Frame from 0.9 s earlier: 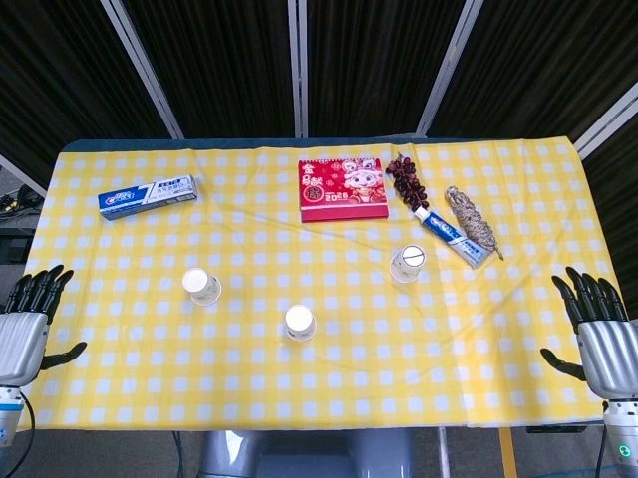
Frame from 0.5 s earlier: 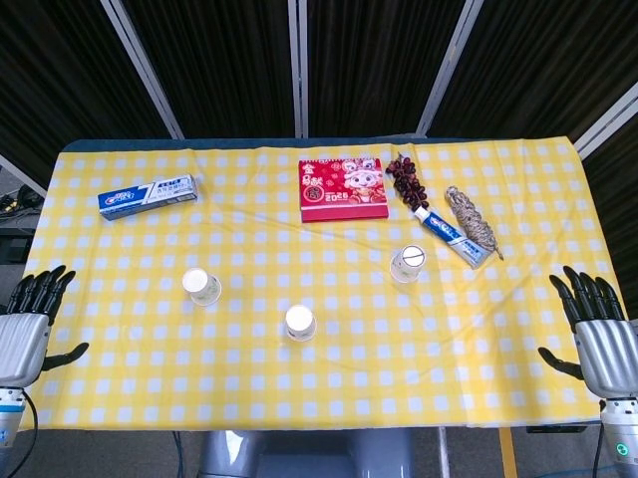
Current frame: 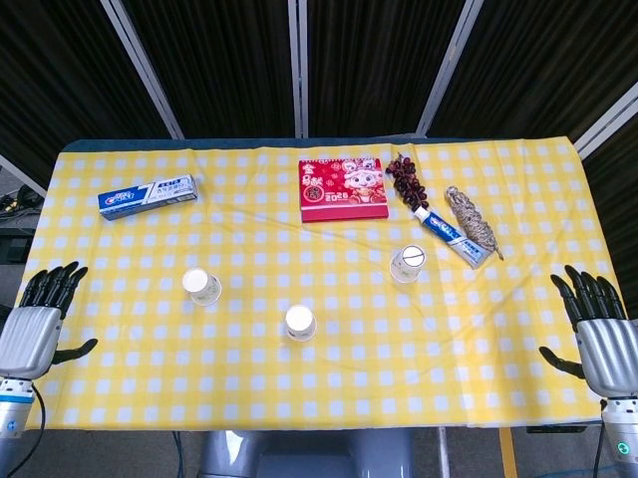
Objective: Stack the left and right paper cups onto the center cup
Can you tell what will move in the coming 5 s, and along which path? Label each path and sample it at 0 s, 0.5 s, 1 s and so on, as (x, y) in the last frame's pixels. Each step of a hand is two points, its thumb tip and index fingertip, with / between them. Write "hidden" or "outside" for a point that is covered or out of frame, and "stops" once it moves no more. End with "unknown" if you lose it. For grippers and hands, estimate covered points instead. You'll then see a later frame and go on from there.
white paper cup: (201, 287) (201, 287) (201, 287) (201, 287) (202, 285) (218, 279) (265, 283) (290, 303) (297, 314) (300, 321) (301, 323)
left robot hand: (97, 341)/(87, 268) (137, 307)/(148, 245) (174, 302)/(190, 251) (192, 304)/(209, 261) (190, 297)/(203, 265) (203, 289)/(215, 259) (248, 293)/(265, 263) (273, 311)/(292, 282) (281, 319)/(299, 292) (281, 330)/(310, 285) (260, 321)/(290, 264)
right robot hand: (540, 348)/(551, 276) (542, 348)/(554, 278) (547, 347)/(561, 278) (552, 345)/(568, 277) (553, 345)/(570, 276) (552, 345)/(570, 276) (557, 344)/(578, 274) (561, 343)/(585, 273) (563, 343)/(588, 273) (566, 342)/(592, 271) (563, 341)/(585, 272)

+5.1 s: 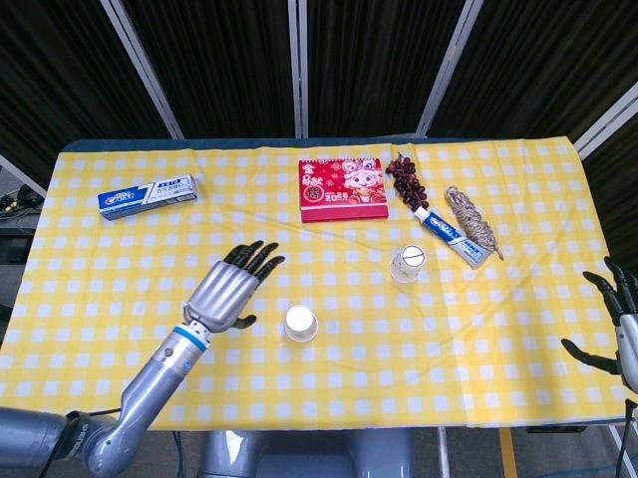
white paper cup with black line: (408, 264) (408, 264) (408, 264) (408, 264) (407, 266) (393, 263) (355, 276) (314, 301) (300, 321) stops
left robot hand: (255, 318)/(284, 259) (138, 315)/(130, 245) (109, 322)/(88, 251) (112, 322)/(94, 252) (117, 324)/(101, 254) (119, 323)/(102, 252) (119, 321)/(102, 250) stops
right robot hand: (562, 341)/(583, 273) (506, 313)/(508, 255) (424, 289)/(417, 240) (411, 276)/(404, 236) (416, 275)/(411, 243) (405, 273)/(399, 243) (371, 285)/(360, 255) (332, 309)/(318, 278) (318, 329)/(300, 298) stops

